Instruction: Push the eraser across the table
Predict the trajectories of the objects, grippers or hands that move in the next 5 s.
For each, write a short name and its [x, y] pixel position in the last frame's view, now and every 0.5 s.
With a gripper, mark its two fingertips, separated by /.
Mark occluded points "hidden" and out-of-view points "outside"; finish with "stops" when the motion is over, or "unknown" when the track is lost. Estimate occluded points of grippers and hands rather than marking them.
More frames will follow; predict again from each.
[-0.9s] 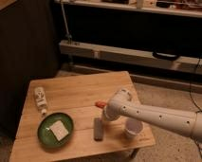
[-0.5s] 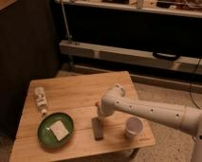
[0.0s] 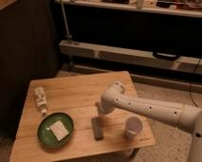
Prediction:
gray eraser: [98, 129] [98, 129] [98, 129] [98, 129] [97, 129] [96, 129] [95, 129] [94, 130] stops
robot's right gripper: [99, 115]/[98, 115] [98, 112]/[97, 112] [100, 112]/[99, 113] [100, 114]/[99, 114] [106, 117]/[105, 117] [104, 123]/[103, 124] [103, 128]/[102, 128] [99, 130]/[98, 131] [99, 127]/[98, 128] [98, 126]/[96, 126] [98, 124]/[97, 125]

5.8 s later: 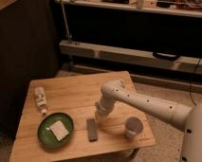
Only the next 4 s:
gray eraser: [92, 130] [92, 130] [89, 135] [83, 140] [78, 143] stops
robot's right gripper: [98, 121]/[96, 122] [98, 122]/[95, 123] [94, 131]/[93, 131] [87, 136]/[86, 136] [83, 139]/[82, 140] [85, 135]/[84, 136] [84, 134]/[83, 135] [84, 131]/[83, 132] [84, 130]/[83, 130]

